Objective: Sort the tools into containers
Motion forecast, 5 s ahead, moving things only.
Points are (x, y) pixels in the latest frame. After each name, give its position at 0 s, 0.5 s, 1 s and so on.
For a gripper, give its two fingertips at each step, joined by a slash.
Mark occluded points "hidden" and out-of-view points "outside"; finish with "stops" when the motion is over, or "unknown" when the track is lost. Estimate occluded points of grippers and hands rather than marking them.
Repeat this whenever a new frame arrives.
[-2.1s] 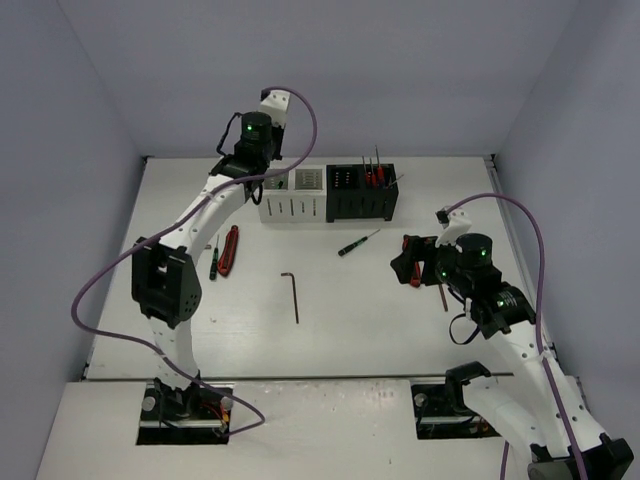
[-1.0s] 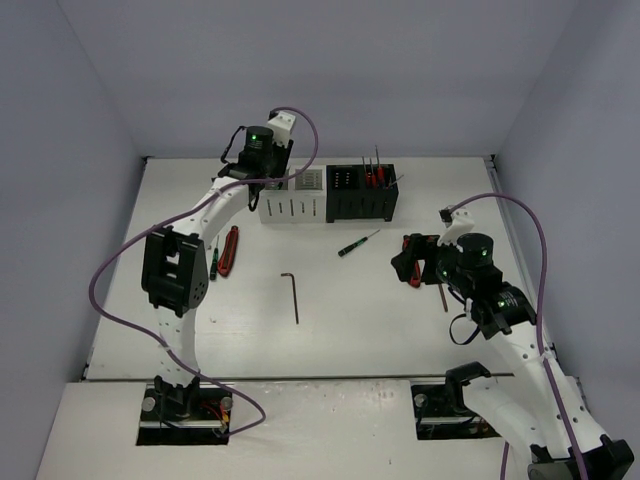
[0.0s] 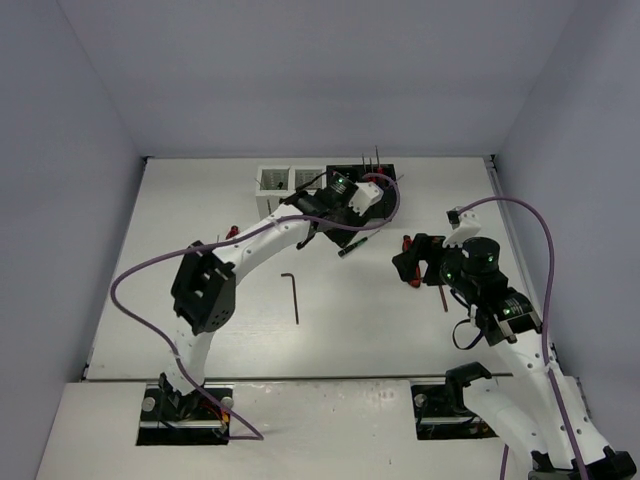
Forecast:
green and black precision screwdriver: (357, 244) hidden hidden hidden hidden (310, 295) (310, 294) (302, 269) (263, 166) (278, 171) (282, 179)
robot's left gripper: (340, 232)/(348, 240) (342, 250)/(350, 257) (344, 253)/(345, 254) (307, 293)/(309, 294) (300, 287)/(312, 297) (314, 283)/(325, 291) (315, 291)/(319, 293) (319, 267)/(320, 267) (265, 149)/(266, 149) (276, 150)/(277, 150) (266, 161)/(279, 162)

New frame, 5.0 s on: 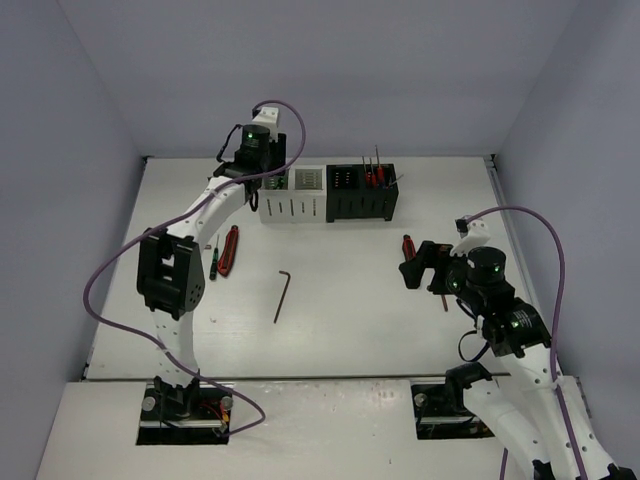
green and black precision screwdriver: (214, 260) (214, 260) (214, 260) (214, 260) (214, 256) (216, 224) (239, 139) (274, 152) (274, 164) (280, 176) (280, 176)
robot's left gripper: (267, 160)/(280, 161) (213, 182)/(229, 184) (207, 246)/(217, 246) (213, 251)/(219, 251) (219, 253)/(220, 253) (211, 213)/(212, 213) (245, 111)/(245, 112) (275, 144)/(276, 144) (274, 158)/(276, 159) (247, 143)/(263, 145) (188, 196)/(207, 194)

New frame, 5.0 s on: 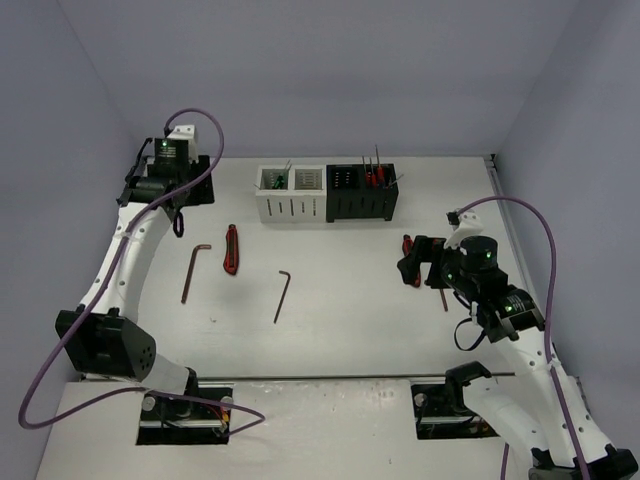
red and black utility knife: (231, 250) (231, 250) (231, 250) (227, 242) (216, 217) (239, 148) (304, 144) (317, 156) (314, 171) (313, 177) (314, 177)
robot's left gripper: (188, 196)/(207, 194) (207, 229)/(226, 226) (220, 237)/(237, 234) (225, 241)/(234, 239) (217, 216)/(224, 215) (223, 117)/(232, 117) (306, 122)/(313, 124) (321, 137)/(327, 140) (319, 148)/(325, 151) (316, 160)/(325, 163) (308, 158)/(329, 166)

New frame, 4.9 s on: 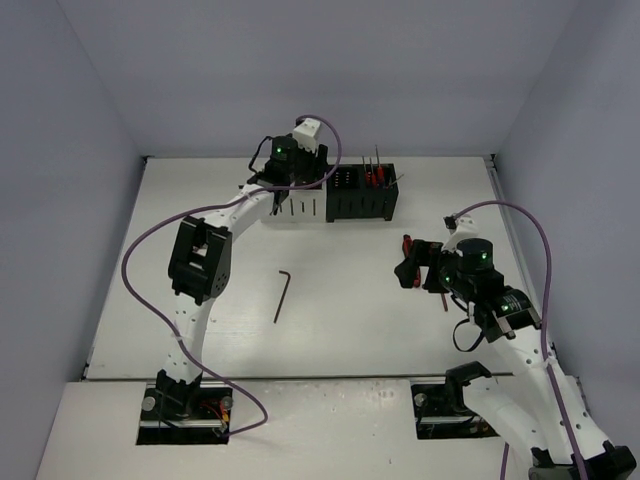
red and black utility knife: (411, 261) (411, 261) (411, 261) (411, 261) (399, 259) (368, 256) (343, 251) (337, 248) (311, 197) (298, 164) (300, 174)
robot's left gripper: (311, 160)/(326, 166) (291, 134)/(318, 140) (259, 215)/(287, 218) (256, 257)/(283, 258) (261, 265)/(288, 264) (284, 249)/(307, 243) (319, 226)/(340, 222) (338, 233)/(339, 233) (310, 183)/(313, 182) (295, 143)/(298, 143) (302, 157)/(305, 157)
robot's right gripper: (396, 270)/(429, 271) (390, 264)/(423, 269) (393, 269)/(426, 273) (395, 270)/(424, 273) (399, 266)/(408, 267) (359, 259)/(369, 257) (339, 256)/(348, 253) (331, 256)/(340, 252) (331, 252)/(364, 243) (353, 269)/(387, 263) (354, 273)/(388, 267)

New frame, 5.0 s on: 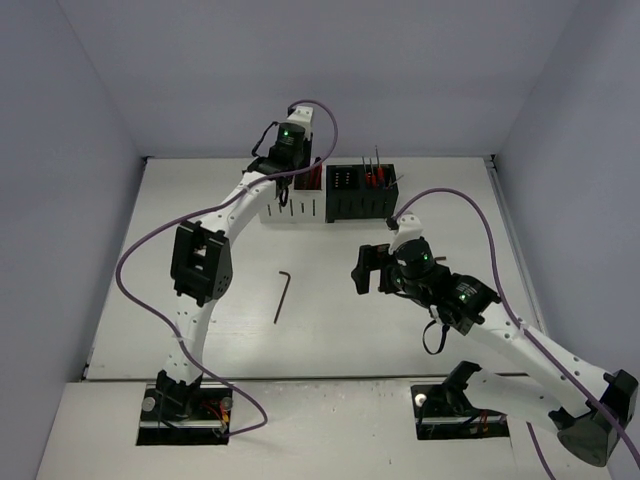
thick brown hex key: (440, 282) (440, 282) (440, 282) (440, 282) (429, 272) (395, 240) (356, 168) (338, 175) (339, 151) (339, 175) (335, 183)
robot's left gripper: (301, 158)/(306, 159) (283, 149)/(306, 152) (231, 210)/(257, 215) (220, 258)/(245, 263) (223, 259)/(248, 265) (223, 259)/(248, 264) (224, 264)/(248, 268) (218, 276)/(243, 279) (215, 278)/(240, 281) stops
robot's right gripper: (354, 273)/(388, 267) (358, 269)/(393, 267) (415, 249)/(442, 257) (432, 270)/(446, 274) (433, 266)/(437, 267) (398, 237)/(398, 237) (346, 133)/(347, 133) (327, 152)/(327, 152) (331, 119)/(331, 119) (336, 160)/(337, 160) (331, 172)/(351, 167)

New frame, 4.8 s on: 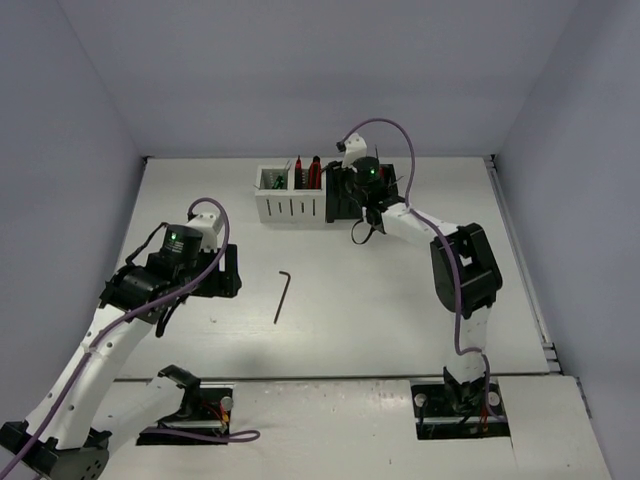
thin brown hex key: (283, 295) (283, 295) (281, 295) (279, 295) (286, 296) (310, 291) (322, 261) (346, 175) (348, 154) (342, 169) (339, 183)
robot's left gripper: (212, 280)/(238, 282) (212, 279)/(237, 282) (201, 280)/(228, 283) (203, 283)/(229, 286) (205, 286)/(231, 290) (205, 287)/(231, 290) (204, 286)/(230, 289) (201, 285)/(228, 287) (200, 287)/(227, 287) stops
robot's right gripper: (334, 179)/(346, 176) (313, 182)/(340, 179) (286, 285)/(300, 284) (285, 284)/(295, 285) (288, 279)/(293, 280) (318, 274)/(318, 274) (323, 263)/(323, 263) (340, 148)/(340, 148) (343, 129)/(343, 129) (336, 145)/(336, 145) (337, 175)/(346, 171)

